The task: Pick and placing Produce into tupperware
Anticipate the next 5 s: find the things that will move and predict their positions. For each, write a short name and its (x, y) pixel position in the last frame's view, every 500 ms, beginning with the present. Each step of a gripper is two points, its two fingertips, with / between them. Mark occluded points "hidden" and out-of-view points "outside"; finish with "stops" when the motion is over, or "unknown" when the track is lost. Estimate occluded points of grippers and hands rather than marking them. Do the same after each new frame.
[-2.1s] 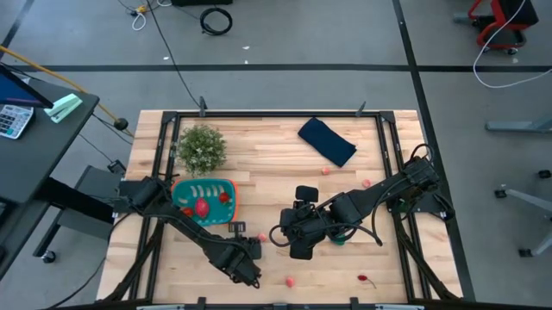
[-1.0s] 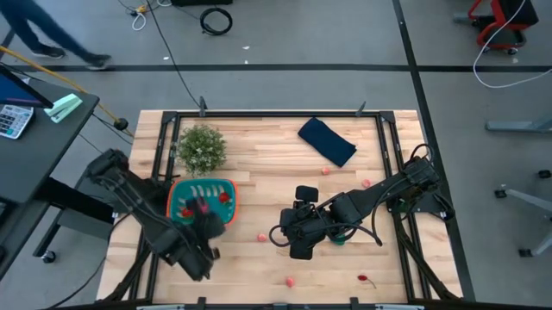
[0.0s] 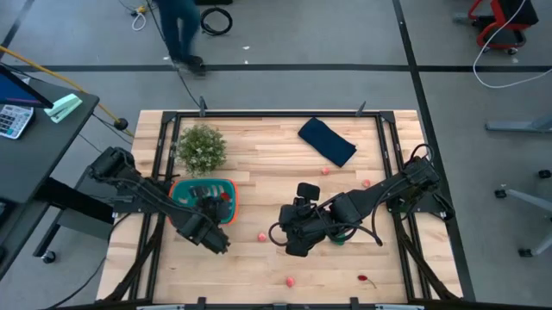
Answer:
small pink fruit: (262, 238) (262, 238) (262, 238) (262, 238) (262, 238) (262, 238) (262, 238) (261, 238) (242, 224) (228, 208) hidden
robot's left gripper: (215, 202)/(217, 208) (216, 197)/(217, 205) (235, 193)/(237, 203) (221, 186)/(224, 194) (196, 179)/(198, 185) (215, 195)/(215, 202) (214, 194)/(214, 201) (214, 194)/(214, 200) (214, 194)/(214, 200) (218, 179)/(219, 184) (220, 168)/(221, 173)
robot's right gripper: (284, 224)/(286, 211) (276, 241)/(277, 228) (271, 247)/(273, 236) (273, 242)/(275, 232) (273, 242)/(275, 232) (267, 246)/(269, 234) (258, 246)/(261, 232) (260, 240)/(262, 230) (249, 230)/(251, 224) (221, 213)/(222, 205) (224, 206)/(225, 197)

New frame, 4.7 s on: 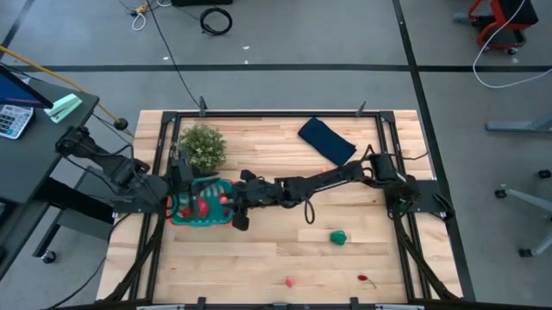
robot's left gripper: (219, 174)/(220, 178) (220, 166)/(221, 170) (223, 167)/(225, 171) (263, 159)/(264, 163) (287, 167)/(288, 173) (318, 168)/(320, 179) (311, 202)/(310, 211) (283, 261)/(281, 268) (292, 275)/(288, 286) (295, 274)/(293, 287) (294, 274)/(294, 284)
robot's right gripper: (222, 206)/(223, 198) (222, 206)/(224, 195) (268, 215)/(270, 204) (305, 230)/(308, 219) (324, 210)/(330, 202) (337, 204)/(345, 199) (344, 214)/(351, 209) stops

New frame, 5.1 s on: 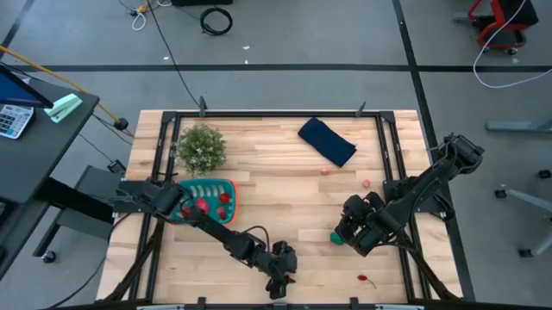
pink oval fruit: (289, 279) hidden hidden hidden hidden hidden hidden (213, 214) stops
robot's left gripper: (294, 276)/(293, 285) (288, 281)/(288, 291) (283, 282)/(283, 286) (286, 268)/(286, 269) (227, 202)/(228, 203) (209, 203)/(211, 205) (217, 198)/(223, 204) (236, 186)/(241, 194) (258, 170)/(262, 178) stops
robot's right gripper: (341, 214)/(347, 208) (340, 215)/(347, 209) (341, 218)/(347, 211) (340, 218)/(346, 211) (339, 220)/(344, 214) (339, 224)/(345, 217) (338, 222)/(343, 214) (330, 197)/(336, 190) (317, 182)/(321, 175) (320, 173)/(326, 168) (325, 174)/(331, 168)

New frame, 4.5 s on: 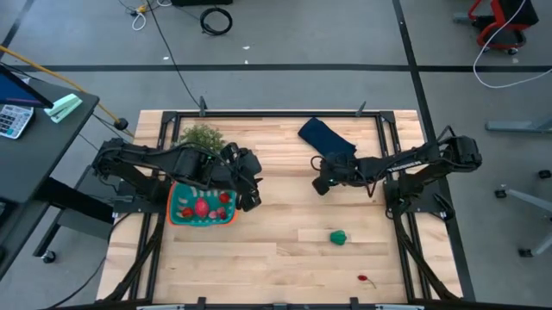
small pink fruit: hidden hidden hidden hidden hidden (282, 181) hidden hidden hidden (218, 217) (218, 217)
robot's left gripper: (259, 170)/(262, 179) (259, 170)/(263, 179) (259, 170)/(263, 178) (259, 171)/(263, 178) (261, 171)/(264, 178) (268, 166)/(270, 173) (265, 163)/(266, 168) (262, 164)/(263, 168) (262, 165)/(262, 168) (262, 166)/(263, 169) (268, 171)/(268, 173)
robot's right gripper: (320, 173)/(326, 168) (325, 174)/(331, 168) (322, 171)/(331, 164) (320, 171)/(328, 167) (319, 175)/(321, 173) (279, 182)/(280, 180) (230, 198)/(231, 195) (218, 200)/(219, 196) (215, 198)/(218, 188) (298, 198)/(301, 186) (343, 202)/(350, 192)

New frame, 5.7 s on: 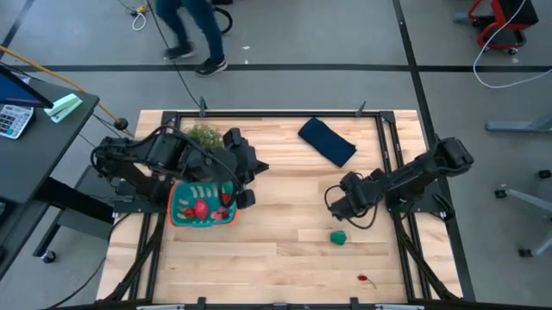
small pink fruit: hidden hidden hidden hidden hidden hidden (223, 198) hidden (228, 209) hidden hidden
robot's left gripper: (268, 166)/(268, 168) (268, 160)/(269, 162) (268, 160)/(269, 162) (267, 161)/(267, 162) (267, 160)/(267, 161) (267, 160)/(267, 161) (267, 159)/(267, 160) (265, 159)/(265, 161) (263, 162)/(263, 163) (258, 184)/(258, 185) (262, 200)/(262, 201)
robot's right gripper: (359, 189)/(367, 183) (362, 185)/(369, 178) (365, 187)/(372, 179) (367, 185)/(369, 182) (346, 181)/(347, 180) (265, 186)/(265, 184) (227, 198)/(228, 196) (217, 211)/(219, 204) (221, 208)/(224, 196) (258, 197)/(261, 185) (270, 195)/(273, 183)

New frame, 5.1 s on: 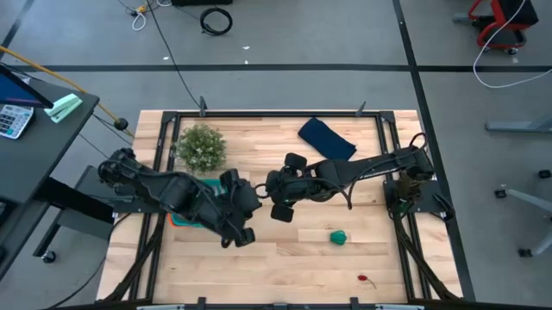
robot's left gripper: (261, 204)/(261, 204) (257, 206)/(257, 206) (258, 206)/(259, 208) (276, 212)/(279, 221) (315, 234)/(315, 246) (324, 228)/(324, 242) (333, 232)/(332, 246) (334, 232)/(333, 246) (332, 229)/(332, 243) (329, 229)/(329, 243) (325, 236)/(326, 250)
robot's right gripper: (272, 193)/(275, 181) (271, 189)/(275, 177) (303, 190)/(307, 179) (337, 213)/(342, 201) (362, 224)/(368, 216) (358, 231)/(362, 225) (353, 237)/(354, 236) (351, 238)/(351, 237) (344, 235)/(344, 235) (333, 232)/(333, 232) (330, 231)/(330, 231)

